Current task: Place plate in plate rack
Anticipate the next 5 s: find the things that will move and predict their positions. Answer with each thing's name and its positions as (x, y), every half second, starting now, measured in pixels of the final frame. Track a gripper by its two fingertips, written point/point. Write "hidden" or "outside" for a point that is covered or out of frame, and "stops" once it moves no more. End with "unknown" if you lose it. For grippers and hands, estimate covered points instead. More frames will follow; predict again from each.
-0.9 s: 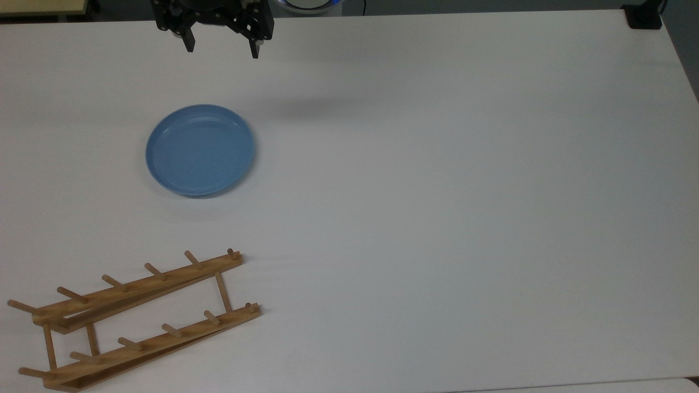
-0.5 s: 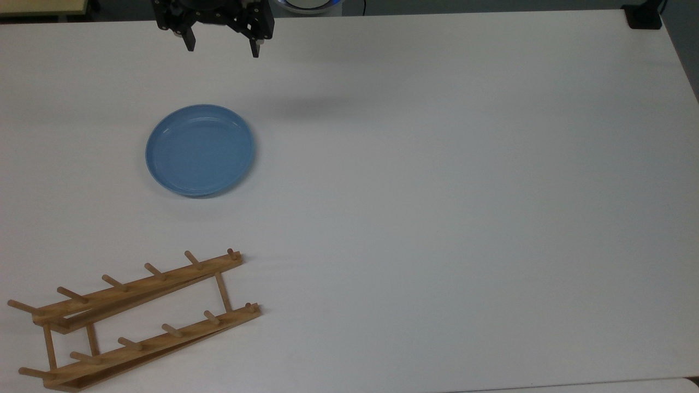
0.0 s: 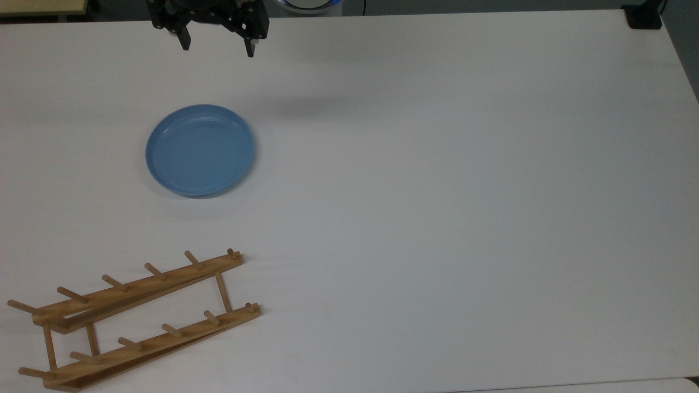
blue plate: (200, 151) (200, 151) (200, 151) (200, 151) (200, 151) (186, 151) (156, 148) (103, 197) (85, 218) (79, 235) (84, 257)
gripper: (190, 46)/(249, 52) (139, 88)/(197, 93) (101, 126)/(150, 120) (128, 154)/(163, 148) (145, 159)/(160, 156) (141, 158)/(144, 158) (89, 147)/(93, 146) (25, 170)/(29, 171) (11, 164)/(14, 166) (24, 182)/(28, 184) (19, 206)/(23, 207)

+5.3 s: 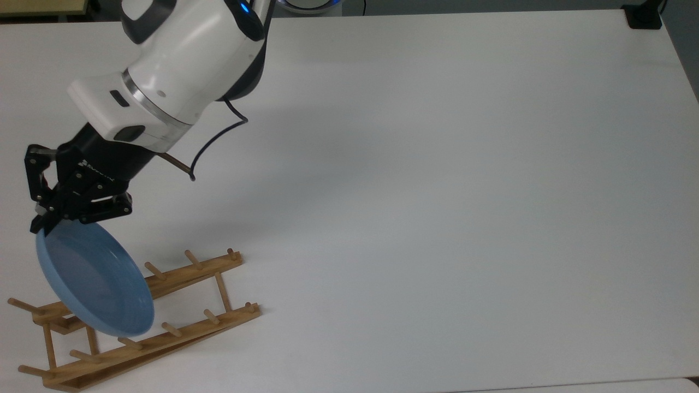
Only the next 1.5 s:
blue plate: (95, 276) (119, 297) (126, 303) (126, 302)
gripper: (34, 229)/(38, 231) (84, 256)/(95, 260) (91, 250)/(141, 273) (213, 197)/(268, 226)

